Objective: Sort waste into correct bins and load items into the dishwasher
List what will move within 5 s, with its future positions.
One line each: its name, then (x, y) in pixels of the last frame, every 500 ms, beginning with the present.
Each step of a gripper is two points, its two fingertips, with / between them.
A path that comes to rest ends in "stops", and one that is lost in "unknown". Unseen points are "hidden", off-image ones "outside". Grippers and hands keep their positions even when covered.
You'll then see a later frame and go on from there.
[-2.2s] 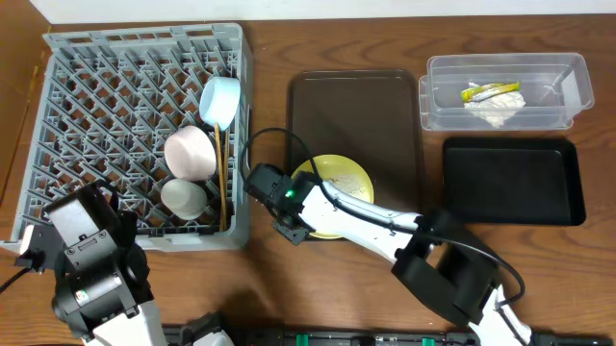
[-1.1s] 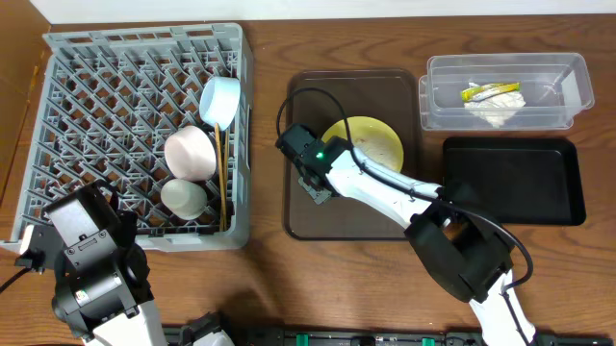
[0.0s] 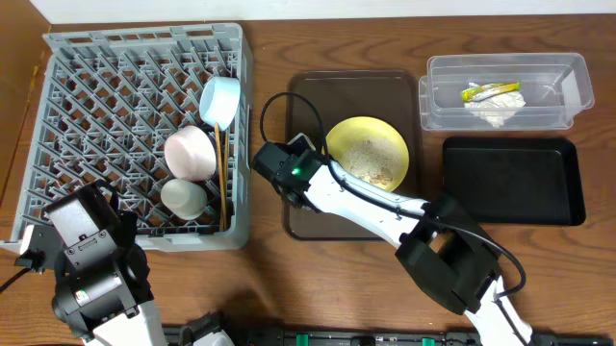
yellow plate: (367, 157) (371, 150) (409, 140) (467, 126) (514, 130) (524, 143) (522, 151) (528, 156) stops
rice and food scraps: (372, 164) (375, 161) (416, 150) hidden (510, 148) (524, 164) (524, 175) (534, 184) (536, 188) (538, 193) (538, 194)
right gripper: (327, 169)/(333, 164) (327, 160)/(333, 155) (364, 137)/(370, 133) (422, 113)/(427, 109) (477, 109)/(483, 105) (503, 110)/(508, 109) (510, 113)/(515, 113) (520, 113)/(526, 114) (525, 113)/(531, 115) (530, 112)/(536, 116) (537, 109)/(543, 115)

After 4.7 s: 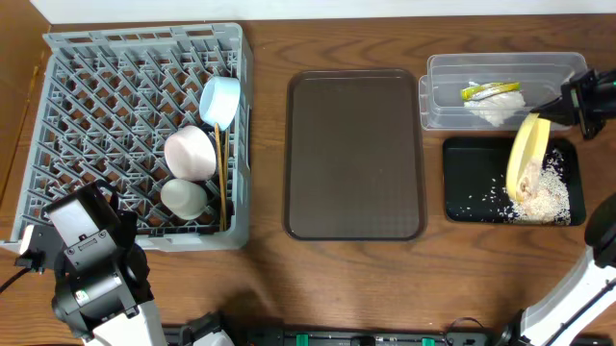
yellow plate: (527, 158) (528, 155) (526, 143) (521, 152) (500, 140) (405, 122) (305, 126) (223, 135) (213, 161) (214, 178) (214, 184)
right gripper: (532, 111)/(538, 116) (541, 108)/(547, 115) (541, 99)/(548, 106) (539, 107)/(546, 113) (521, 95)/(527, 103) (412, 86)/(419, 93) (299, 105)/(306, 111) (206, 126)/(214, 131) (192, 148)/(205, 155) (220, 138)/(242, 152) (336, 111)/(340, 137)

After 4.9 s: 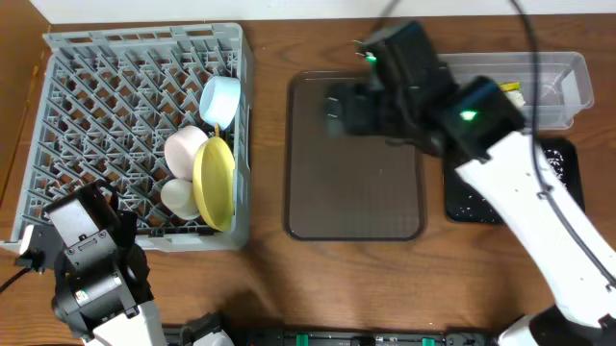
right gripper: (331, 96)/(333, 127) (356, 171)/(370, 180) (375, 220)/(397, 215) (391, 224)/(412, 220) (425, 213)/(456, 206) (463, 200)/(516, 188) (490, 199)/(544, 195) (502, 198)/(561, 197) stops

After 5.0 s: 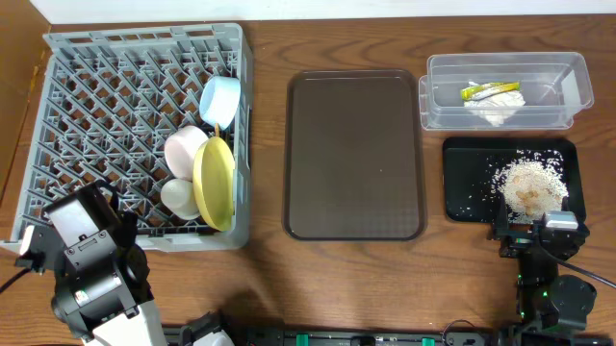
yellow plate: (214, 184) (214, 184) (219, 167) (221, 155) (216, 154) stops
left gripper: (94, 188)/(114, 190) (123, 179)/(144, 183) (157, 191)/(193, 186) (182, 200)/(229, 189) (194, 199)/(239, 191) (208, 193)/(257, 198) (209, 193)/(259, 196) (200, 195)/(250, 195) stops

